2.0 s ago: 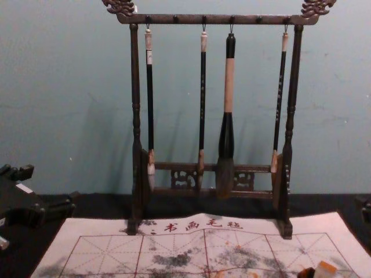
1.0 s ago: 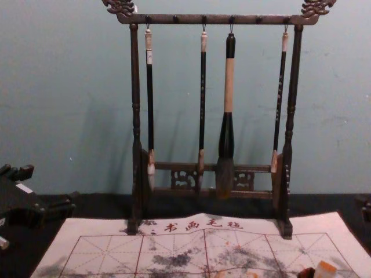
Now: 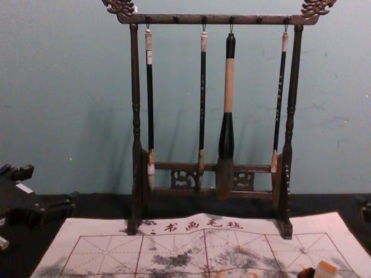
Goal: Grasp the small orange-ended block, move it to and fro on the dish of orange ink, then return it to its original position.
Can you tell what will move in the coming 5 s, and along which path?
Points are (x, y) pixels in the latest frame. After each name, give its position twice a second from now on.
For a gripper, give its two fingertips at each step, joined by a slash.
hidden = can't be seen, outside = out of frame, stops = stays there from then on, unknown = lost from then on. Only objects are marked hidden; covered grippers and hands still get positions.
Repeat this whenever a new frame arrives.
right gripper: (358, 202)/(370, 175) (360, 200)/(370, 175) (365, 196)/(370, 174) outside (356, 277)/(354, 243) (346, 277)/(347, 246) (337, 277)/(341, 248) (333, 277)/(338, 250) (331, 277)/(337, 250) (327, 277)/(334, 253) (324, 275)/(331, 260)

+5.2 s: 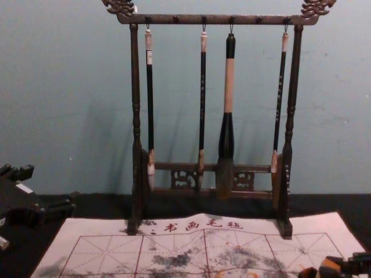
orange-ended ink block: (326, 272) (327, 270) (328, 269) (321, 258) (310, 240) (292, 232) (255, 258) (240, 271) (225, 275) (216, 276) hidden
right gripper: (323, 274)/(330, 262) (324, 272)/(331, 260) (324, 270)/(331, 258) (320, 255)/(328, 244) (311, 233)/(321, 222) (295, 222)/(306, 211) (254, 255)/(260, 239) (234, 277)/(238, 264) (219, 277)/(224, 270) (204, 277)/(209, 274) (195, 277)/(201, 273)

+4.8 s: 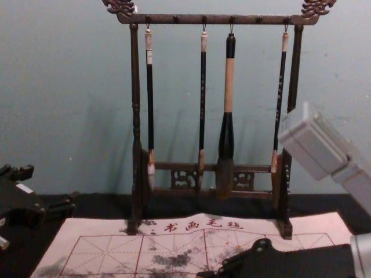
orange-ended ink block: hidden (202, 273) (216, 270) (241, 270) (249, 275) hidden hidden (217, 273) (226, 272) (234, 277) hidden
right gripper: (195, 277)/(201, 276) (195, 277)/(201, 267) (211, 273)/(216, 259) (234, 273)/(240, 260) (237, 277)/(242, 273) (222, 277)/(227, 277) (210, 277)/(216, 275) (210, 277)/(215, 268) (219, 277)/(224, 264) (228, 277)/(233, 275) (223, 277)/(228, 277)

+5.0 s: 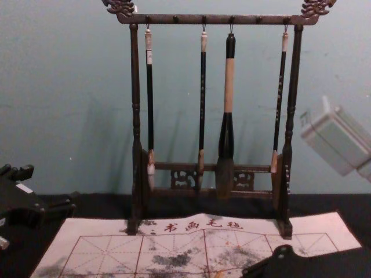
orange-ended ink block: hidden hidden hidden (235, 269) hidden hidden (218, 275) (226, 272) (238, 269) (245, 264) (252, 259)
right gripper: (223, 277)/(228, 277) (225, 276)/(230, 271) (227, 273)/(233, 264) (229, 272)/(234, 260) (229, 276)/(235, 271) (221, 277)/(226, 276) (211, 277)/(216, 269) (220, 276)/(225, 262) (232, 270)/(238, 256) (240, 260)/(247, 246) (249, 251)/(257, 236)

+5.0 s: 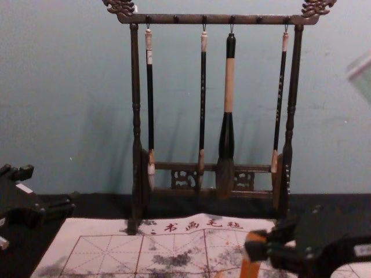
orange-ended ink block: (252, 259) (291, 248) (329, 236) (328, 250) (322, 260) (318, 267) (317, 269) (317, 270) (317, 270) (320, 271) (323, 271)
right gripper: (249, 251)/(257, 236) (289, 237)/(298, 225) (329, 224)/(339, 213) (327, 237)/(337, 225) (320, 250)/(328, 238) (314, 264)/(321, 251) (313, 268)/(319, 255) (312, 269)/(319, 256) (312, 270)/(319, 258) (316, 273)/(321, 254) (321, 277)/(322, 250)

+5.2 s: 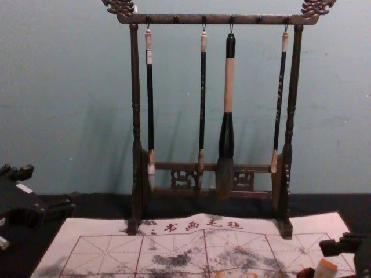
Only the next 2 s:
right gripper: (322, 277)/(323, 248) (319, 221)/(344, 196) outside outside outside

